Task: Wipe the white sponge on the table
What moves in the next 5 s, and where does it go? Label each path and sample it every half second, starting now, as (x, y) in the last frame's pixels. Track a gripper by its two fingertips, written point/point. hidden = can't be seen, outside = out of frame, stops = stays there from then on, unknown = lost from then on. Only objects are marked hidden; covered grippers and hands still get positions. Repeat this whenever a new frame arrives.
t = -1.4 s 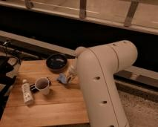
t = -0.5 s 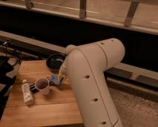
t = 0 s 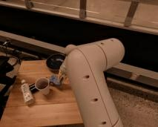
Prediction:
crumpled blue-grey wiping cloth: (55, 80) (58, 78) (61, 76) (64, 74) (67, 72) (63, 72) (58, 73) (61, 71) (63, 71) (65, 71) (67, 71)
robot's right gripper: (60, 82)/(61, 82) (63, 77)/(63, 77) (68, 76)/(69, 76) (75, 72)/(77, 74) (72, 74)/(73, 75) (67, 75)/(68, 76) (62, 76)/(63, 77) (63, 74)/(64, 75) (74, 72)/(74, 72) (84, 72)/(85, 73) (79, 72)/(79, 73)

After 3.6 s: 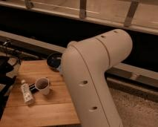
crumpled blue-grey wiping cloth: (62, 71) (64, 71) (65, 71) (67, 71) (68, 71) (70, 71) (72, 71) (73, 71) (75, 71) (76, 71) (78, 71)
robot's right gripper: (64, 73)/(65, 74) (77, 72)/(77, 73) (84, 72)/(85, 73) (77, 72)/(77, 73) (73, 73)/(73, 74) (67, 75)/(68, 76) (64, 76)/(65, 76) (63, 77)/(64, 77) (62, 77)/(63, 78) (67, 76)/(68, 77) (78, 75)/(79, 76)

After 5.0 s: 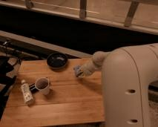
crumpled blue-grey wiping cloth: (78, 71) (77, 72) (77, 72) (77, 73) (76, 74) (76, 74) (76, 75) (75, 75) (75, 76) (82, 75) (81, 73)
robot's right gripper: (78, 75)/(79, 76) (78, 73)/(79, 74) (72, 72)/(74, 76) (68, 75)/(69, 76) (67, 75)/(67, 76) (64, 76)/(64, 77) (61, 78)/(62, 78) (62, 78)/(63, 79) (74, 79)/(75, 80) (84, 78)/(84, 79) (81, 75)/(81, 76)

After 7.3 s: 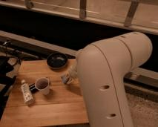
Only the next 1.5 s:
crumpled blue-grey wiping cloth: (65, 79) (63, 80) (61, 79) (60, 79)
robot's right gripper: (67, 82)/(68, 82) (66, 82)/(66, 83) (64, 82)/(64, 83) (62, 82)/(63, 82)

